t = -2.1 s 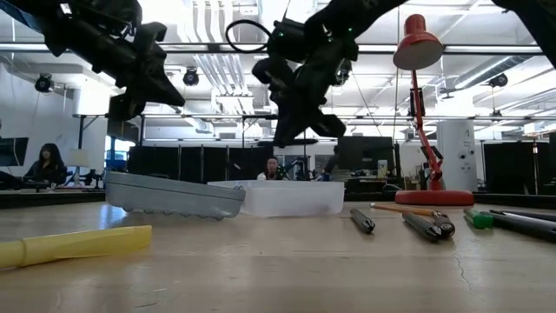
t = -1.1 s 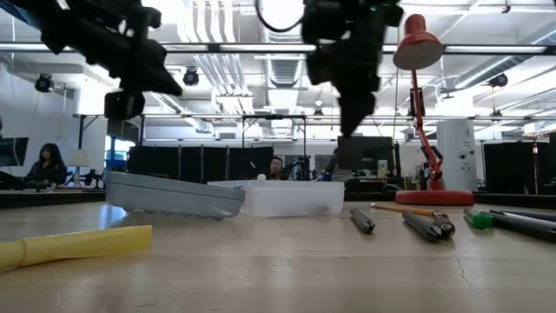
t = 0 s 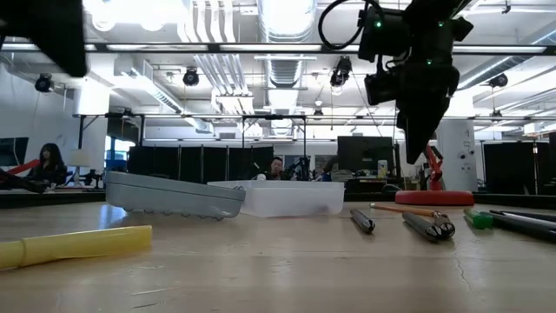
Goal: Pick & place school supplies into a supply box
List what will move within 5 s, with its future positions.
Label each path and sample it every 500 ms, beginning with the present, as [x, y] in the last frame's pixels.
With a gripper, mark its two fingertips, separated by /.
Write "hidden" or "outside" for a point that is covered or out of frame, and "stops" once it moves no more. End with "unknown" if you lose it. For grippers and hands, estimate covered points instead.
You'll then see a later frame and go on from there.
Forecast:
yellow highlighter: [75, 245] [75, 245] [75, 245] [75, 245] [75, 245] [75, 245] [135, 196] [196, 147] [232, 117] hidden hidden
robot's left gripper: [81, 54]/[81, 54] outside [17, 143]/[59, 115] [4, 229]/[43, 226] [114, 193]/[115, 193] [72, 157]/[96, 152] [20, 201]/[72, 197] [64, 211]/[70, 210] [258, 102]/[260, 101] [251, 158]/[257, 153] [260, 145]/[272, 136]
robot's right gripper: [411, 159]/[410, 163] [445, 163]/[444, 165] [446, 153]/[442, 154] [432, 135]/[428, 136] [431, 129]/[428, 131] [430, 130]/[428, 132] [429, 130]/[426, 131] [428, 130]/[426, 131] [428, 105]/[430, 106] [463, 129]/[464, 132] [507, 147]/[520, 157]

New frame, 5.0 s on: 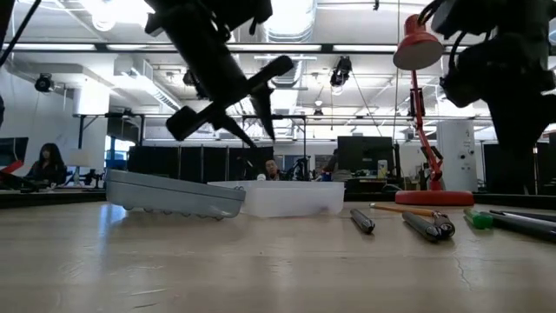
slim black pen: [532, 216] [535, 216] [525, 206] [467, 158] [400, 125] [298, 151] hidden hidden hidden hidden hidden
robot's left gripper: [260, 145]/[272, 136] [258, 126]/[269, 117] [253, 108]/[264, 99] [246, 94]/[256, 85] [233, 88]/[244, 78] [212, 59]/[223, 47] [206, 47]/[217, 34] [240, 67]/[252, 54] [319, 88]/[335, 75] [352, 131]/[383, 113] [344, 192]/[372, 181]
robot's right gripper: [507, 147]/[520, 157] [540, 182]/outside outside [521, 197]/[522, 197] [374, 122]/[375, 123] [279, 142]/[279, 143] [275, 163]/[286, 171] [348, 122]/[358, 129] [457, 135]/[467, 146] [493, 139]/[498, 148] [491, 139]/[498, 148]

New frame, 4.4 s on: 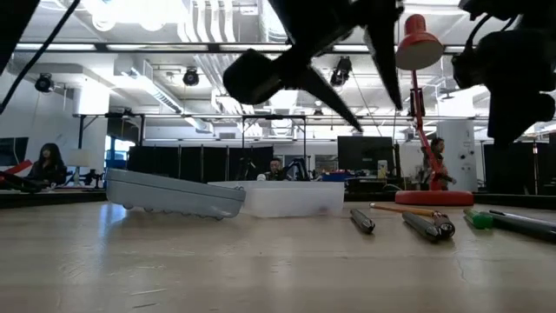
dark grey pen: [362, 221] [361, 221] [359, 221] [367, 201] [378, 184] [385, 201] [392, 218] stops
robot's left gripper: [361, 112]/[390, 92] [346, 186]/[376, 173] [344, 209]/[363, 203] [344, 211]/[346, 211] [373, 148]/[373, 148] [321, 92]/[322, 92] [365, 125]/[374, 117] [331, 58]/[336, 51] [225, 21]/[226, 16] outside [132, 11]/[129, 7]
robot's right gripper: [492, 138]/[498, 148] [493, 139]/[498, 148] [488, 140]/[498, 150] [493, 145]/[502, 153] [495, 148]/[503, 156] [486, 147]/[497, 154] [493, 153]/[502, 160] [496, 153]/[504, 160] [488, 149]/[496, 158] [438, 131]/[446, 142] [444, 181]/[464, 189]

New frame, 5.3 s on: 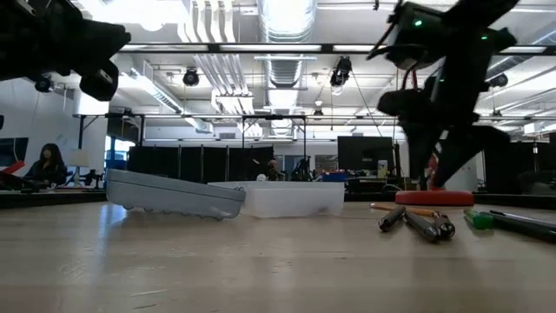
orange pencil: [407, 210] [407, 210] [407, 210] [411, 210] [360, 176] [308, 143] hidden hidden hidden hidden hidden
robot's left gripper: [131, 43]/[128, 39] [134, 61]/[131, 58] [131, 65]/[128, 62] [131, 70]/[129, 67] [133, 79]/[130, 76] [134, 104]/[132, 101] [132, 130]/[130, 128] [128, 147]/[126, 145] stops
robot's right gripper: [414, 179]/[435, 186] [389, 198]/[409, 200] [392, 213]/[404, 212] [403, 215]/[404, 214] [355, 149]/[356, 149] [285, 148]/[285, 148] [277, 179]/[277, 179] [359, 133]/[359, 134] [421, 165]/[397, 163] [397, 183]/[372, 179] [402, 196]/[375, 192]

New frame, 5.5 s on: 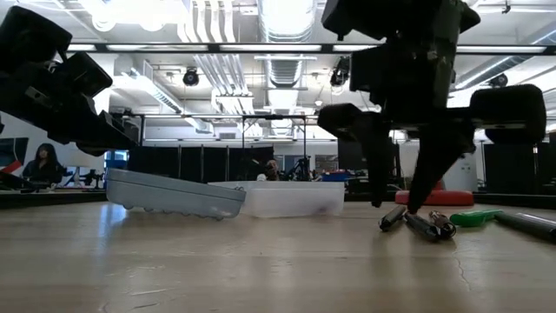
dark grey pen: [392, 218] [394, 218] [384, 216] [332, 161] hidden hidden hidden hidden hidden hidden hidden
brown patterned pen: [442, 223] [446, 224] [447, 224] [451, 224] [453, 224] [453, 224] [453, 224] [453, 224] [449, 224] [420, 188] [341, 143]
dark grey pen: [421, 226] [430, 226] [431, 226] [430, 226] [429, 227] [429, 227] [429, 227] [429, 227] [412, 226] [395, 225] [388, 224]
green pen: [475, 218] [475, 218] [475, 218] [482, 218] [486, 218] [486, 218] [486, 218] [486, 218] [490, 218] [498, 217] [508, 214]
thick black marker: [528, 225] [528, 225] [528, 225] [530, 225] [532, 225] [532, 225] [532, 225] [532, 225] [535, 225] [542, 226] [548, 227]
robot's right gripper: [408, 211]/[379, 206] [410, 228]/[384, 222] [387, 230]/[382, 228] [358, 157]/[357, 158] [261, 156]/[262, 158] [271, 155]/[278, 161] [418, 142]/[394, 143] [478, 207]/[448, 205] [487, 237]/[451, 232] [473, 222]/[469, 221] [327, 132]/[328, 134]

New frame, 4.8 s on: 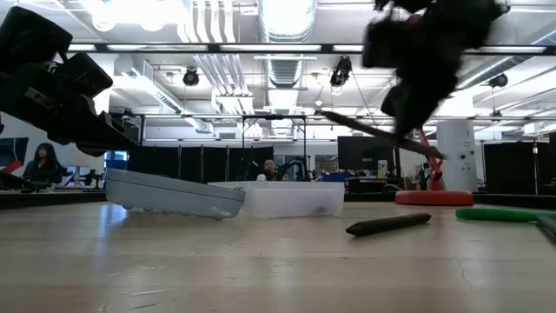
brown patterned pen: [382, 135] [278, 156] hidden hidden hidden hidden hidden hidden hidden hidden hidden
dark grey pen: [388, 224] [388, 224] [388, 224] [388, 224] [388, 224] [381, 211] [339, 156] [286, 158] hidden hidden hidden
robot's right gripper: [396, 141]/[395, 143] [278, 154]/[280, 157] [279, 158]/[291, 170] [417, 168]/[383, 170] [420, 225]/[388, 220] [407, 235]/[402, 234] [333, 140]/[333, 141] [285, 172]/[290, 177] [320, 97]/[316, 109] [474, 149]/[460, 153] outside/[535, 198]

